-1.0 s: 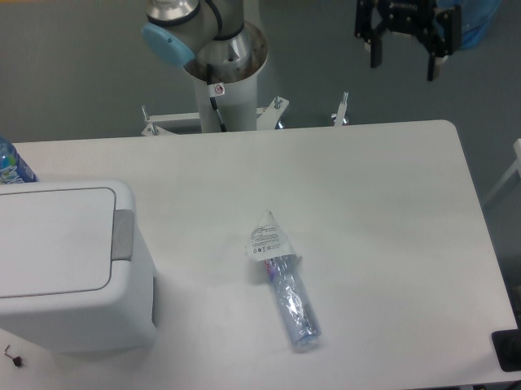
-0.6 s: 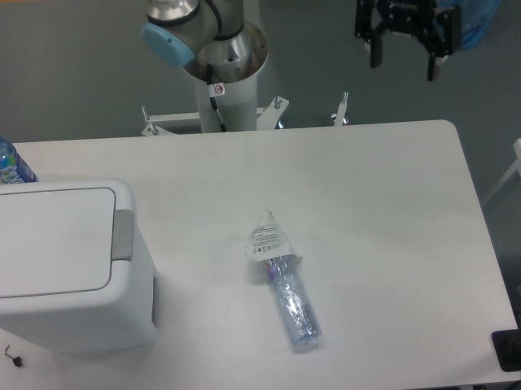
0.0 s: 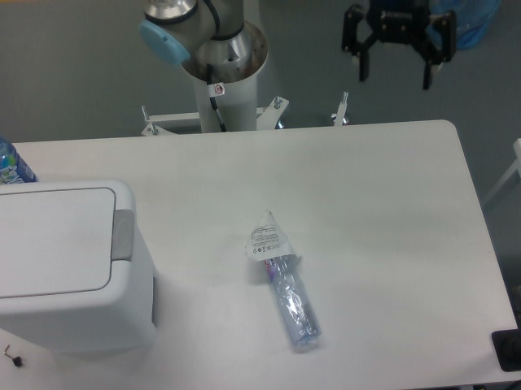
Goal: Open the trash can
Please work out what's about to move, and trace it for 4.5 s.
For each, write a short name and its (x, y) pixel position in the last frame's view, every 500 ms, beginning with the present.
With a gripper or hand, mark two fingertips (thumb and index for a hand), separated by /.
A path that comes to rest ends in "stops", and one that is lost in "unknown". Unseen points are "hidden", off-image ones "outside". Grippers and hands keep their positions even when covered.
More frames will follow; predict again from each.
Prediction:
black two-finger gripper: (363, 80)/(426, 89) (317, 135)/(388, 133) (246, 184)/(321, 178) (200, 202)/(273, 201) (154, 221)/(226, 224) (128, 233)/(198, 239) (126, 236)/(195, 243) stops
human hand: outside outside outside outside outside outside outside (8, 362)/(20, 354) (4, 367)/(14, 363) (4, 371)/(13, 371)

